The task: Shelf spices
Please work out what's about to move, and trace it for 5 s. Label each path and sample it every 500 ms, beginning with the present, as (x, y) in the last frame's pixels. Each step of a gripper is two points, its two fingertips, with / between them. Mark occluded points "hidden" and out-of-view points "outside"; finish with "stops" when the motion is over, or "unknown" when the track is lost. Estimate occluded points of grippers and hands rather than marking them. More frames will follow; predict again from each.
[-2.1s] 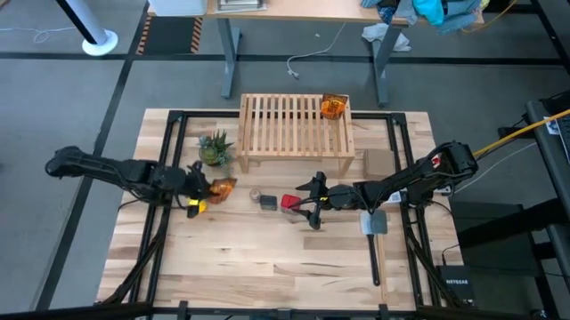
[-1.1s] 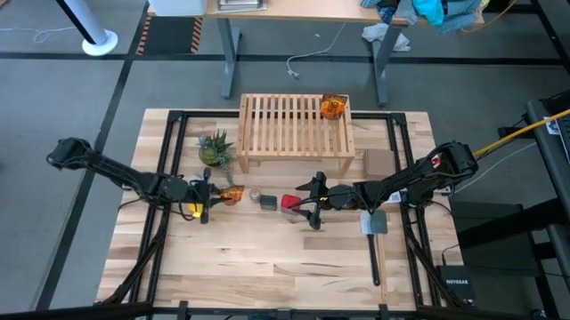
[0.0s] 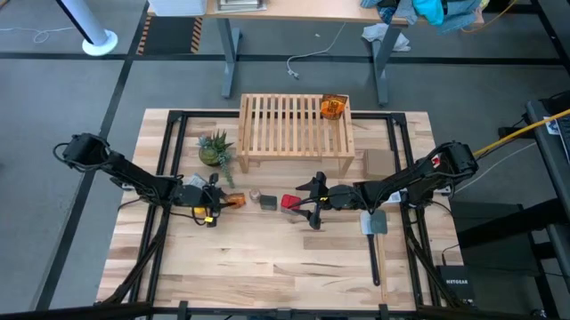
robot's left gripper: (237, 201)/(236, 204) (236, 199)/(236, 204) (236, 195)/(237, 204) (237, 194)/(237, 203) (237, 188)/(238, 199) (234, 182)/(236, 193) (226, 173)/(227, 184) stops
robot's right gripper: (292, 209)/(296, 189) (292, 209)/(296, 189) (292, 209)/(296, 189) (292, 209)/(296, 189) (292, 209)/(296, 189) (292, 209)/(296, 189) (300, 194)/(305, 172) (340, 146)/(356, 126) (351, 123)/(373, 109) (359, 105)/(381, 99) (338, 114)/(355, 104)

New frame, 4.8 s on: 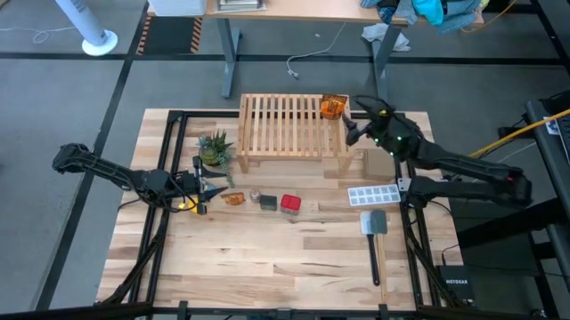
orange spice pouch: (333, 107) (333, 107) (331, 111) (322, 133) (314, 156) (320, 193) (338, 205) (339, 207) (330, 208) (322, 209) (320, 212)
robot's right gripper: (342, 114)/(360, 103) (330, 113)/(344, 102) (325, 115)/(331, 110) (321, 124)/(322, 122) (308, 154)/(308, 151) (316, 197)/(316, 194) (338, 210)/(339, 207) (339, 207)/(340, 204) (322, 209)/(323, 207) (317, 211)/(318, 209) (314, 214)/(315, 210)

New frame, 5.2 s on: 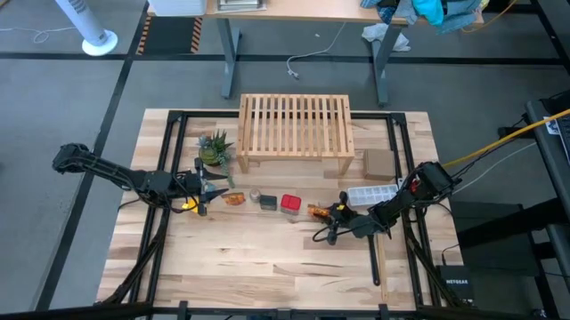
orange and brown spice pouch: (233, 199) (233, 199) (233, 199) (233, 199) (233, 199) (235, 202) (239, 207) (242, 212) stops
orange spice pouch: (320, 212) (318, 213) (318, 213) (318, 212) (317, 211) (315, 213) (311, 219) (307, 225) (294, 233) (273, 236) (263, 231)
robot's right gripper: (314, 214)/(315, 210) (312, 216)/(313, 212) (312, 216)/(314, 212) (312, 215)/(314, 211) (312, 215)/(314, 211) (311, 214)/(312, 210) (304, 227)/(305, 223) (302, 229)/(303, 225) (290, 236)/(291, 232) (268, 237)/(270, 232) (258, 234)/(259, 230)

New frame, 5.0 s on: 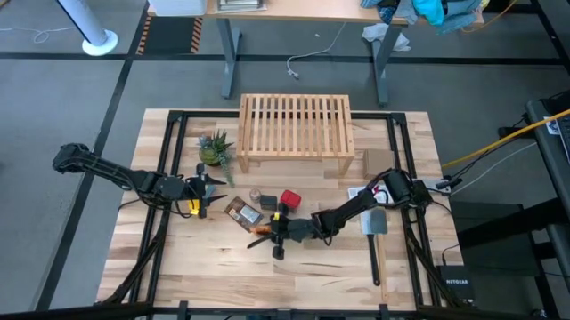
robot's right gripper: (258, 234)/(259, 230) (262, 241)/(262, 236) (262, 247)/(264, 233) (262, 250)/(265, 227) (271, 240)/(273, 217) (311, 214)/(313, 190) (328, 221)/(324, 199) stops

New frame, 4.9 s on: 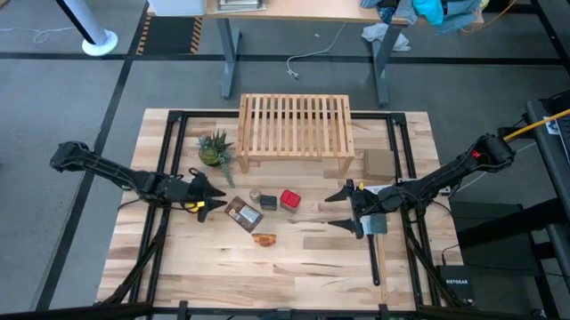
orange and brown spice pouch: (243, 214) (243, 214) (243, 214) (244, 214) (246, 212) (247, 211) (246, 210) (240, 201) (235, 195) (235, 188) (240, 186)
robot's left gripper: (226, 195)/(227, 203) (224, 202)/(226, 208) (227, 204)/(229, 210) (229, 206)/(231, 211) (232, 208)/(232, 208) (232, 209)/(232, 210) (232, 208)/(232, 208) (226, 201)/(226, 201) (221, 195)/(221, 195) (219, 188)/(219, 188) (222, 186)/(222, 186)
robot's right gripper: (327, 222)/(325, 201) (327, 222)/(325, 201) (327, 222)/(325, 201) (327, 222)/(325, 201) (327, 222)/(325, 201) (327, 222)/(325, 202) (327, 222)/(325, 202) (327, 222)/(325, 202) (327, 222)/(325, 202) (324, 213)/(324, 193) (323, 199)/(327, 181)

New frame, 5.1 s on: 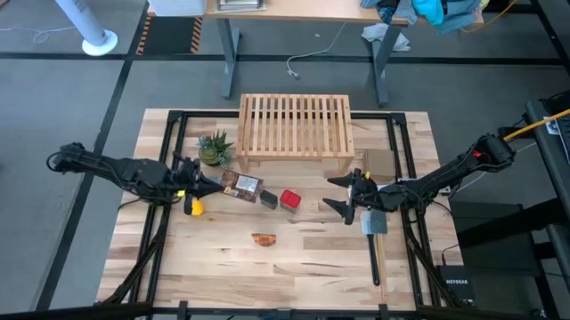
orange and brown spice pouch: (240, 186) (248, 194) (253, 196) (254, 197) (254, 197) stops
robot's left gripper: (223, 187)/(223, 187) (230, 194)/(230, 194) (234, 196)/(234, 196) (235, 197)/(235, 197) (235, 197)/(235, 197) (235, 197)/(235, 197) (236, 196)/(236, 196) (236, 195)/(236, 195) stops
robot's right gripper: (323, 199)/(327, 180) (321, 196)/(328, 179) (302, 199)/(307, 179) (278, 204)/(281, 183) (275, 208)/(276, 186) (281, 209)/(281, 189) (283, 203)/(284, 187) (280, 198)/(281, 187) (278, 197)/(279, 188) (272, 203)/(273, 194) (271, 207)/(271, 199)

